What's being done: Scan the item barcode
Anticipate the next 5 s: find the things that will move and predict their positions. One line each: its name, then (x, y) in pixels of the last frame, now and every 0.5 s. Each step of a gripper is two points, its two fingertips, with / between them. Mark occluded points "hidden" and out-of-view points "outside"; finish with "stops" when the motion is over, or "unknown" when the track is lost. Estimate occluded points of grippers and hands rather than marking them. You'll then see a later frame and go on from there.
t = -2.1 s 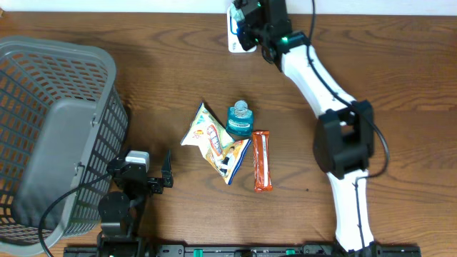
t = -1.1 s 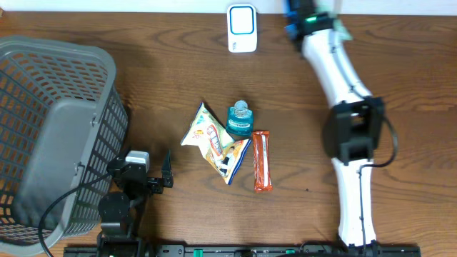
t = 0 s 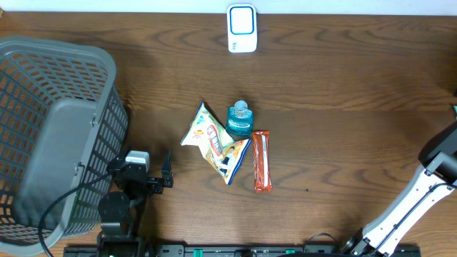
blue mouthwash bottle: (240, 119) (240, 119) (240, 119) (240, 119) (240, 119) (242, 116) (246, 111) (249, 109) stops
robot's right gripper: outside (418, 14)/(450, 31) (290, 28)/(309, 60) (229, 68)/(248, 102) (231, 88)/(245, 118) (233, 112)/(237, 118) (243, 102)/(252, 104) (249, 106)/(256, 100) (246, 114)/(262, 93) (233, 87)/(261, 60) (238, 101)/(265, 82)

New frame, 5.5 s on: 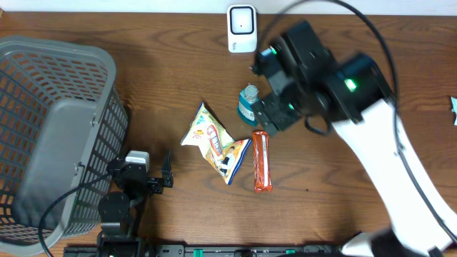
blue mouthwash bottle: (248, 106) (249, 106) (249, 107) (249, 107) (255, 113) (259, 127) (261, 148) (256, 145) (247, 127) (241, 113) (239, 110)
robot's right gripper: (257, 116)/(288, 95) (240, 117)/(270, 96) (230, 101)/(257, 82) (232, 103)/(250, 90) (245, 99)/(253, 94) (249, 104)/(256, 100) (257, 137)/(260, 132) (245, 147)/(244, 140) (231, 114)/(236, 106) (227, 104)/(233, 96) (227, 103)/(238, 92)

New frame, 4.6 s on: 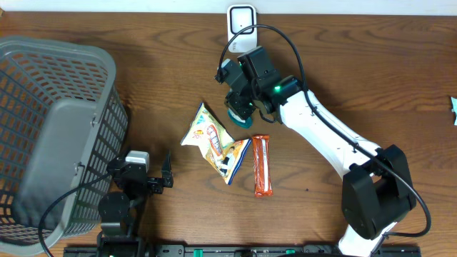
blue mouthwash bottle: (240, 110) (239, 110) (238, 110) (239, 115) (243, 136) (246, 146) (248, 129) (245, 83) (247, 45) (258, 17) (321, 31)
robot's right gripper: (228, 101)/(234, 94) (226, 104)/(239, 92) (221, 110)/(244, 88) (228, 103)/(234, 97) (235, 125)/(242, 119) (241, 153)/(244, 145) (234, 117)/(240, 108) (237, 70)/(245, 64) (239, 15)/(246, 10) (241, 10)/(246, 4) (304, 21)/(309, 15)

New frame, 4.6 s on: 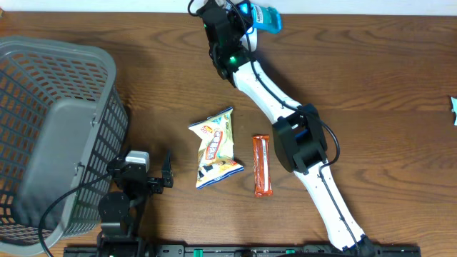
blue mouthwash bottle: (260, 16) (336, 35) (401, 85) (445, 119) stops
red snack bar: (262, 166) (262, 166) (262, 166) (262, 166) (262, 166) (262, 166) (274, 169) (287, 168) (295, 153) (291, 148) (288, 145)
robot's right gripper: (243, 9)/(249, 3) (333, 26)/(340, 20) (426, 75)/(435, 72) (430, 84)/outside (292, 38)/(330, 41) (235, 135)/(247, 132) (258, 181)/(258, 181) (292, 178)/(296, 178) (291, 131)/(295, 131) (266, 142)/(266, 142) (264, 141)/(283, 135)

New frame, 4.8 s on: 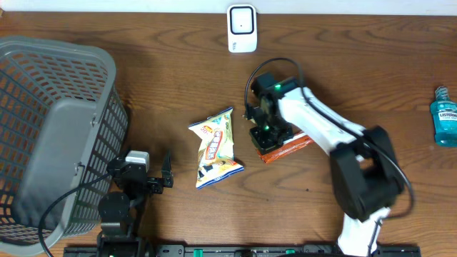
red snack bar: (288, 145) (287, 145) (287, 146) (290, 145) (291, 144) (279, 138) (271, 126) (262, 114) (252, 73) hidden hidden
robot's right gripper: (262, 152)/(262, 152) (284, 129)/(303, 136) (293, 136)/(308, 148) (294, 143)/(312, 156) (300, 130)/(300, 130) (278, 117)/(278, 117) (268, 114)/(268, 114) (260, 97)/(260, 97) (253, 60)/(253, 60) outside outside

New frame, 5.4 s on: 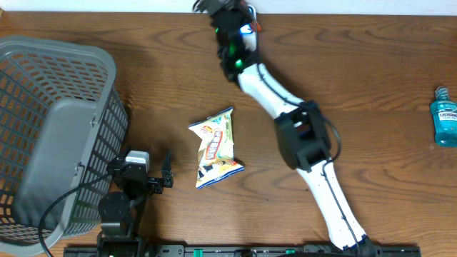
red snack bar: (248, 21) (378, 24) hidden (456, 114) stops
robot's right gripper: outside outside outside outside (318, 46)/(338, 57) (240, 115)/(240, 115) (225, 139)/(225, 139) (215, 123)/(215, 123) (222, 158)/(222, 158) (220, 132)/(220, 132) (213, 147)/(213, 147)

